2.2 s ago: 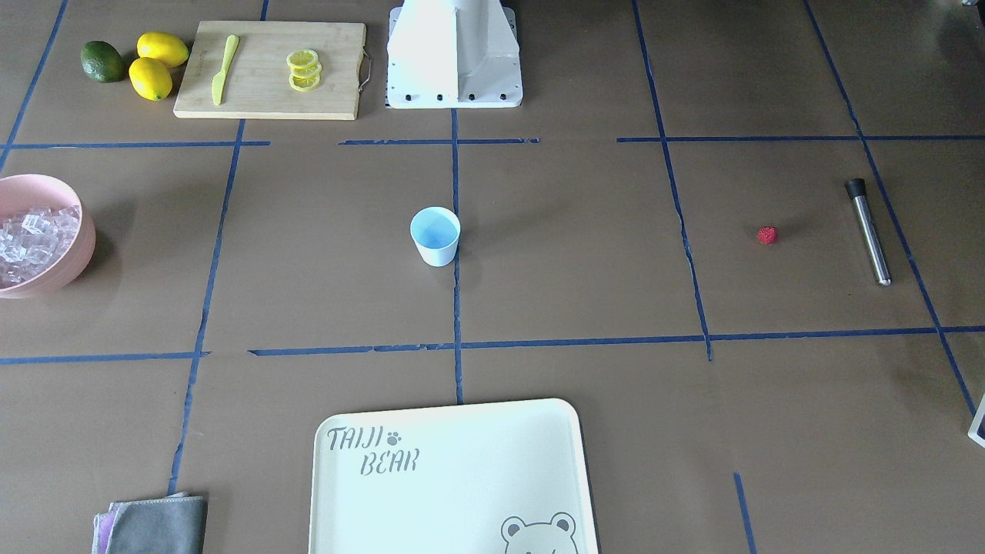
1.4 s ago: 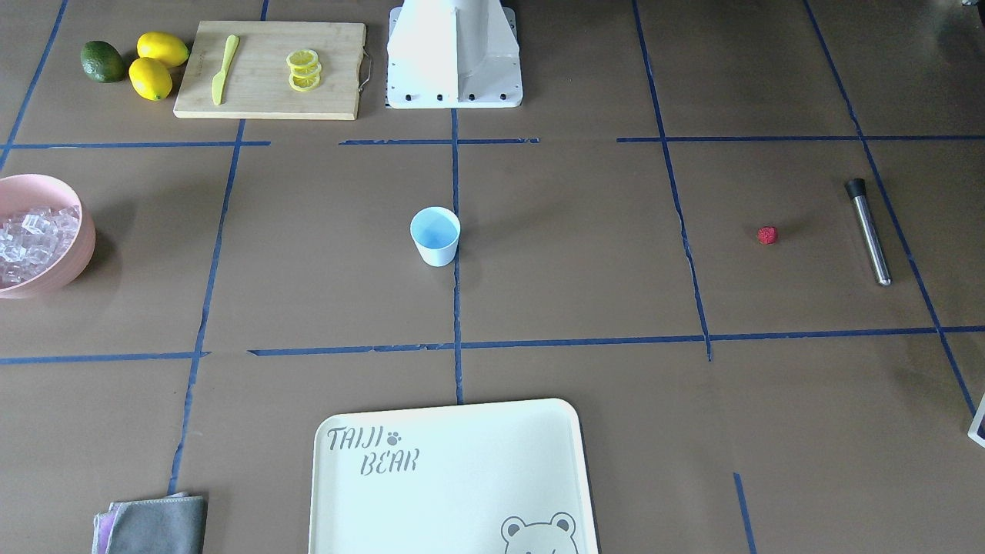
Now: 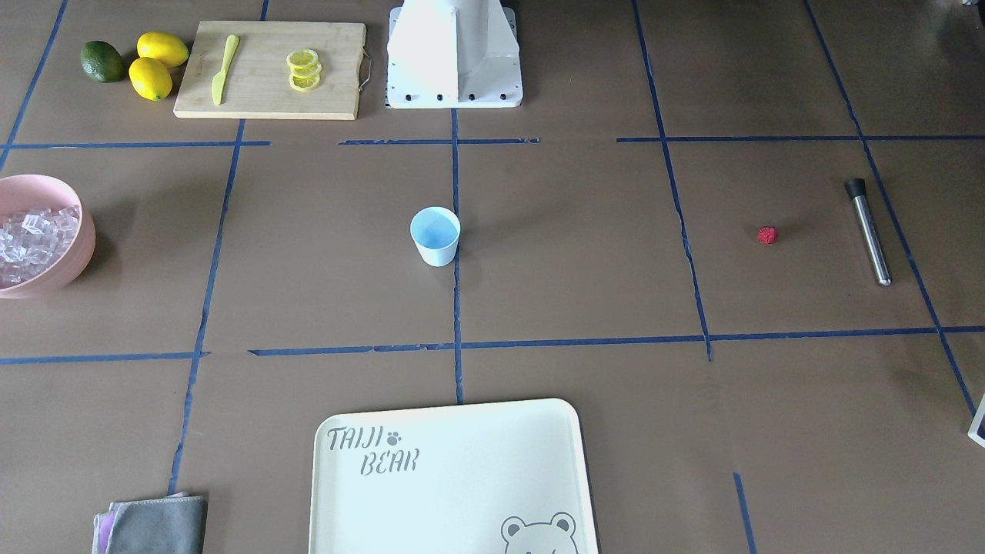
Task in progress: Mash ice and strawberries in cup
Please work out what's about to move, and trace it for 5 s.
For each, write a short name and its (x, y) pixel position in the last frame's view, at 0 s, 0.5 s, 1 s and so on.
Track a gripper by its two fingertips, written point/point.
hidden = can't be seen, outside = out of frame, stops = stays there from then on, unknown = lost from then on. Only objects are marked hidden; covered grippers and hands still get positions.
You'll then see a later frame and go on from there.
clear ice cube: (32, 226) (32, 226) (32, 226) (32, 226) (32, 226) (36, 225) (49, 220) (62, 215) (111, 212) (293, 217) (426, 220)
robot's right gripper: outside (20, 223)/outside (49, 227)/outside (54, 227)/(9, 221) (58, 227)/(15, 221) (60, 227)/(19, 222) (52, 226)/(37, 224) (33, 203)/(19, 202) (135, 210)/(118, 210) (345, 205)/(330, 204) (453, 221)/(439, 219)

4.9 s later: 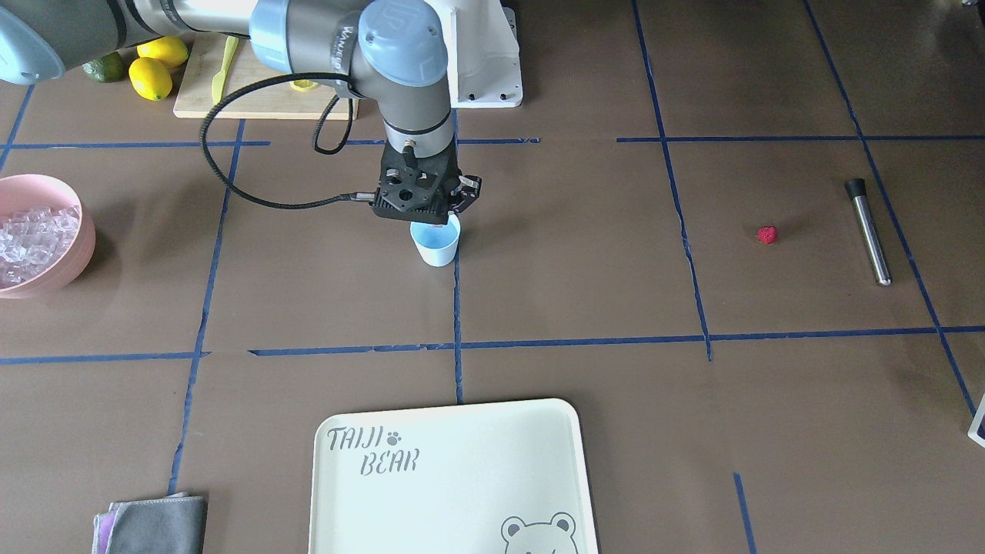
robot's right gripper: (445, 220)/(431, 218) (452, 223)/(439, 221) (451, 224)/(431, 221) (464, 225)/(414, 216) (432, 221)/(372, 212) (258, 202)/(192, 197) (78, 196)/(5, 195) (17, 205)/outside (8, 225)/outside (12, 229)/outside (28, 230)/outside

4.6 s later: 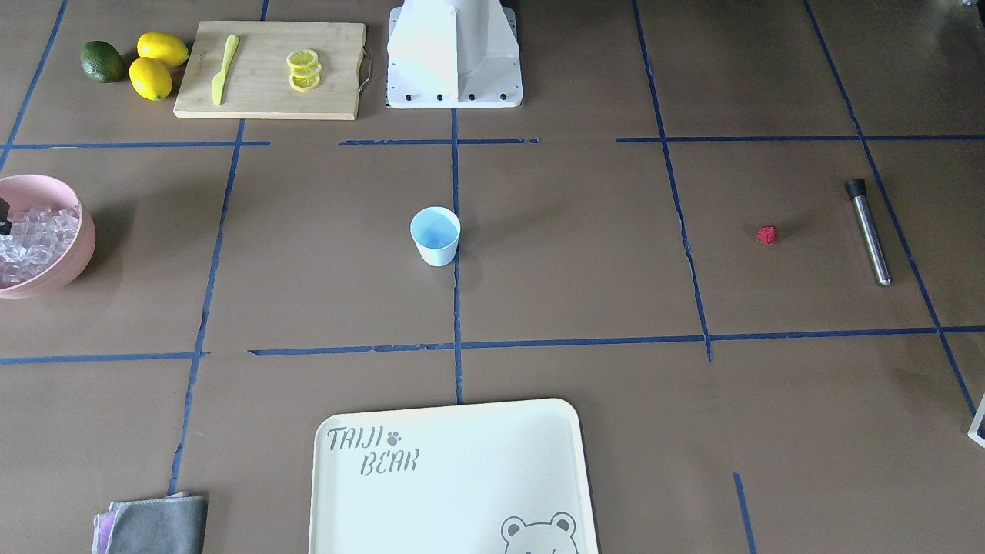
clear ice cube: (9, 240) (9, 240) (9, 240) (9, 240) (7, 231) (4, 222) (69, 218) (218, 221) (368, 224) (424, 227) (432, 229)
robot's right gripper: (14, 230)/outside (31, 230)/outside (33, 232)/outside (31, 234)/outside (13, 235)/outside outside (87, 219)/(71, 221) (301, 204)/(286, 205) (414, 215)/(400, 214) (440, 223)/(426, 223) (445, 221)/(430, 221)

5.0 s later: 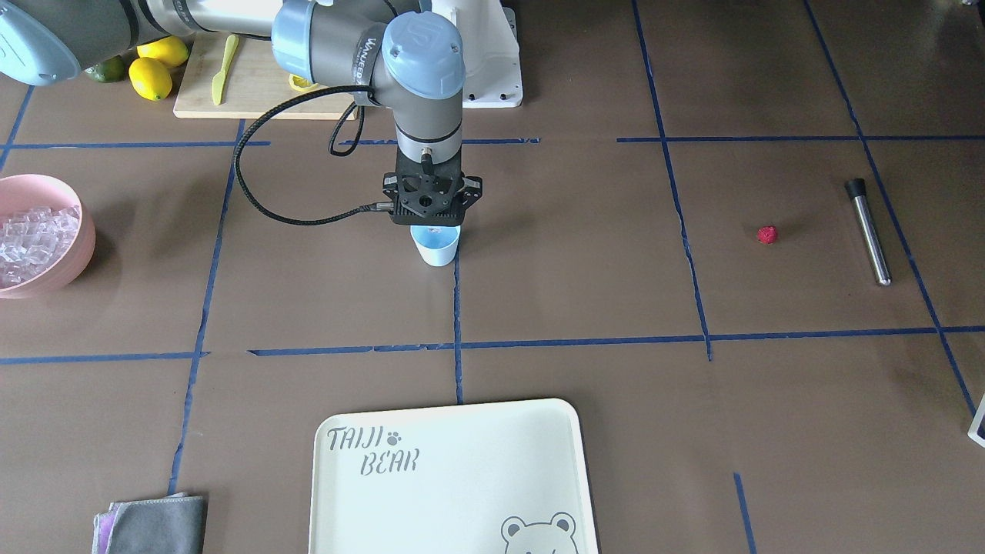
robot's right gripper: (445, 221)/(430, 221) (450, 220)/(426, 219) (466, 215)/(408, 214) (383, 247)/(319, 242) (211, 237)/(142, 233) (70, 232)/outside (33, 218)/outside (24, 237)/outside (32, 247)/outside (50, 248)/(3, 247) (47, 246)/outside

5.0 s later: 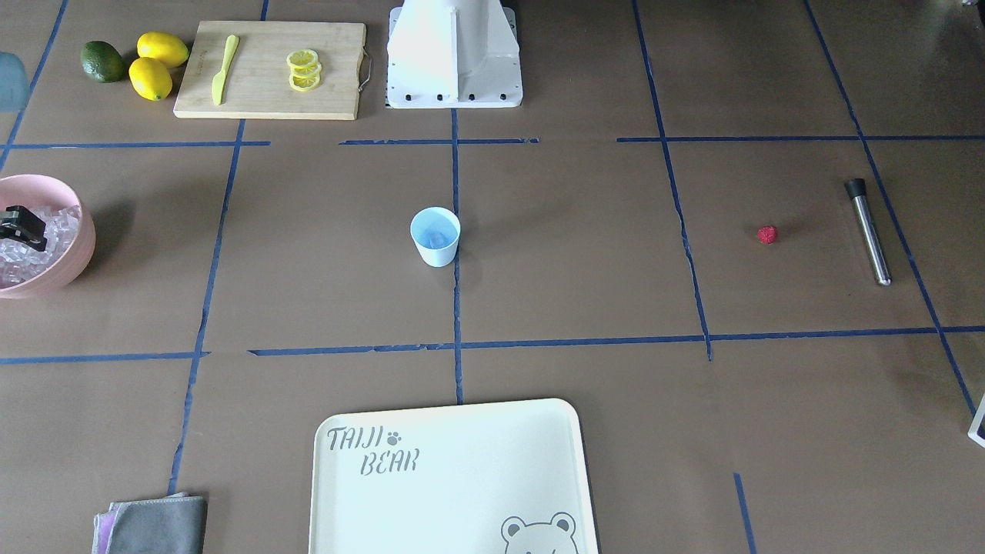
clear ice cube: (11, 255) (10, 255) (9, 255) (9, 251) (13, 231) (17, 211) (173, 208) (331, 206) (417, 210) (429, 220) (432, 228)
robot's right gripper: (47, 246)/outside (43, 247)/outside (38, 250)/outside (23, 252)/(8, 251) outside (39, 208)/(21, 208) (272, 186)/(256, 185) (406, 195)/(392, 194) (436, 209)/(423, 208) (443, 216)/(429, 215) (444, 221)/(429, 220)

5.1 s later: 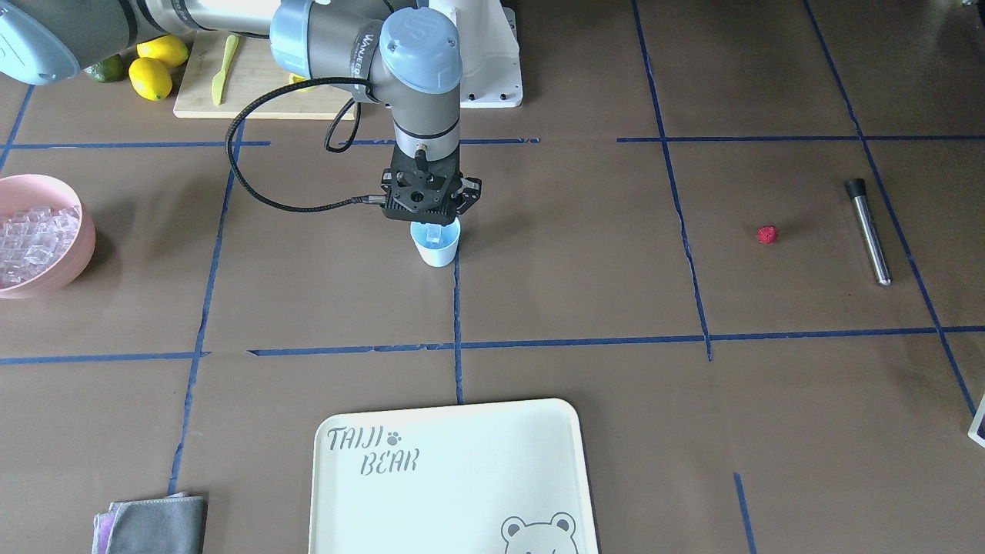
red strawberry: (766, 235) (766, 235) (766, 235) (766, 235) (766, 235) (766, 235) (766, 235) (766, 235) (766, 235) (759, 232) (740, 222)
robot's left gripper: outside outside outside outside/(932, 148) (862, 168)/(814, 170) (809, 212)/(763, 216) (794, 235)/(749, 241) (794, 237)/(750, 243) (789, 235)/(748, 242) (777, 236)/(748, 240) (766, 232)/(751, 234)
robot's right gripper: (444, 222)/(429, 220) (450, 224)/(421, 221) (462, 228)/(405, 222) (437, 237)/(372, 230) (285, 237)/(211, 235) (76, 239)/outside outside outside stops

